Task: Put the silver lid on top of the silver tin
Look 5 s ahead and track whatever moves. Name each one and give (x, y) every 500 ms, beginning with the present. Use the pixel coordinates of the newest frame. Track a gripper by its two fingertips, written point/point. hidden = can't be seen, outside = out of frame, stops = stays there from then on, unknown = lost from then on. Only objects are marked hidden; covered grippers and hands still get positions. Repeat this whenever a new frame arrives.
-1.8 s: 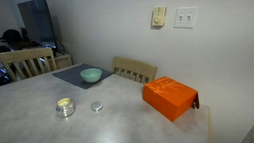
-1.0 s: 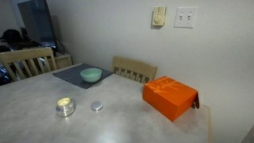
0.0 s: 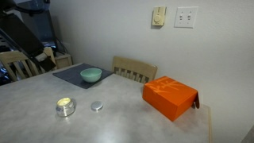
gripper: (51, 67)/(39, 62) (55, 71)/(47, 57) (64, 87)/(56, 74) (70, 89)/(66, 76) (80, 103)/(79, 92) (82, 105)/(81, 94) (81, 106)/(80, 96) (84, 96)/(80, 86) (90, 104)/(85, 92) (91, 108)/(86, 97) (97, 110)/(91, 101)

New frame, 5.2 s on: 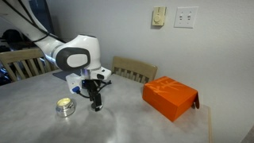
silver lid: (97, 106) (97, 106) (97, 106) (96, 106) (90, 96) (73, 90) (64, 96) (55, 101) (55, 101) (60, 99) (64, 101)
gripper: (97, 111)/(92, 102) (98, 111)/(93, 102) (97, 111)/(93, 105) (96, 111)/(91, 107) (93, 99)/(88, 97) (74, 92)/(69, 89) (60, 98)/(55, 95) (56, 105)/(51, 101) (56, 104)/(49, 101) (62, 102)/(54, 99) (68, 103)/(59, 100)

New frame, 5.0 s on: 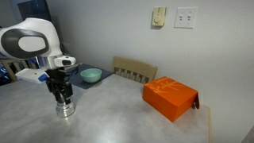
gripper: (68, 103)/(59, 100) (70, 101)/(61, 98) (69, 103)/(60, 100) (68, 103)/(60, 100) (66, 105)/(58, 101) (66, 107)/(58, 102) (66, 108)/(58, 103) (66, 114)/(56, 108) (65, 115)/(55, 110) (67, 108)/(56, 104) (56, 96)/(45, 93)

